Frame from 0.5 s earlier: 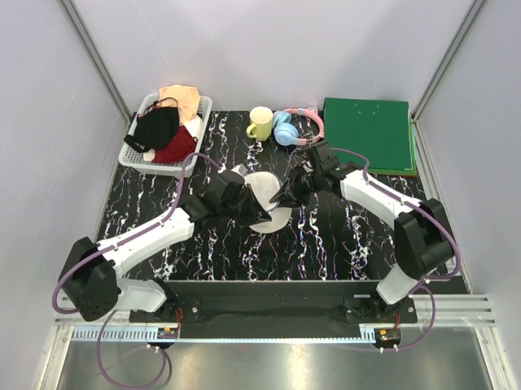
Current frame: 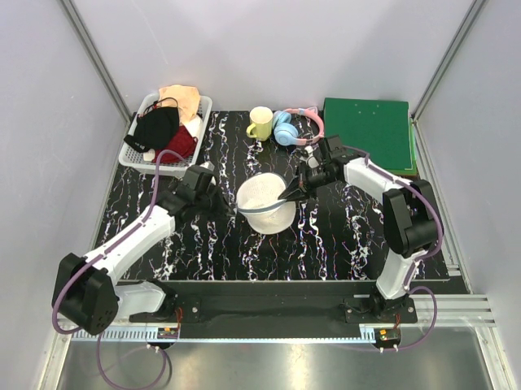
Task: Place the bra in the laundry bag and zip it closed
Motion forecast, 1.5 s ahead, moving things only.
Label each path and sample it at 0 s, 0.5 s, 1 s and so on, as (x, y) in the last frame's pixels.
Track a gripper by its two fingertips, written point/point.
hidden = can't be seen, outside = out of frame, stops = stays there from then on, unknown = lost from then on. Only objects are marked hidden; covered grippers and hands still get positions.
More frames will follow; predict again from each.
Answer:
robot's left gripper: (234, 214)/(234, 214) (239, 215)/(239, 215) (215, 217)/(236, 210) (217, 236)/(232, 233)
robot's right gripper: (280, 200)/(280, 200) (278, 191)/(293, 199) (302, 209)/(325, 218) (312, 237)/(323, 251)

